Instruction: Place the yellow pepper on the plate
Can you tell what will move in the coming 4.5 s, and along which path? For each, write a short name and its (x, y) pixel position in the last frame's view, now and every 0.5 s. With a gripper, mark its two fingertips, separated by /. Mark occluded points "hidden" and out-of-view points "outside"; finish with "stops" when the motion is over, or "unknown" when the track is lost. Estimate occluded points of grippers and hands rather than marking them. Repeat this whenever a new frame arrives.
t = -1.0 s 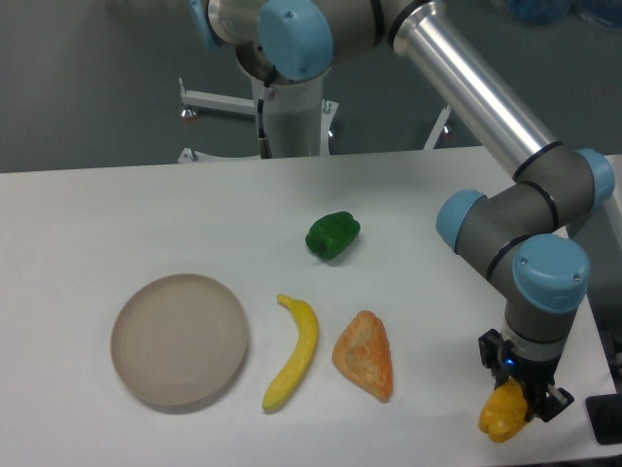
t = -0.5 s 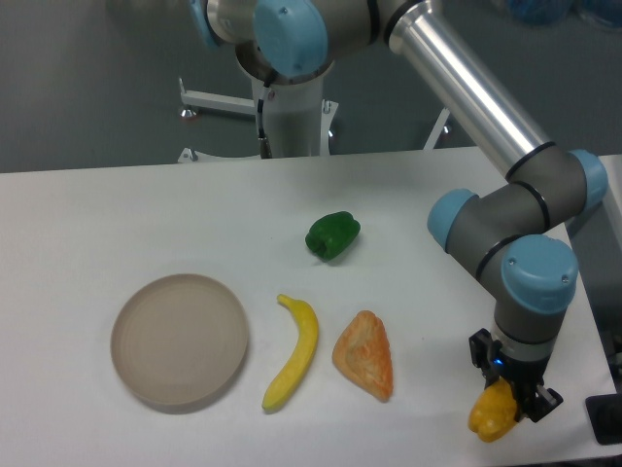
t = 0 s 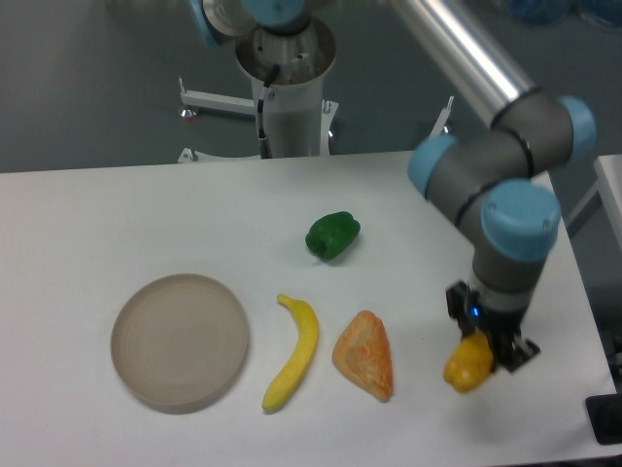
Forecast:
yellow bell pepper: (470, 361) (392, 306) (290, 279) (208, 307) (185, 320) stops
gripper: (493, 372)/(473, 353) (440, 281)/(418, 265) (307, 273)/(285, 261) (217, 302)/(194, 293) (197, 313)/(176, 306) (194, 314)/(173, 307) (199, 317)/(169, 307) (210, 321)/(160, 305) (336, 314)/(284, 292) (427, 311)/(379, 278)

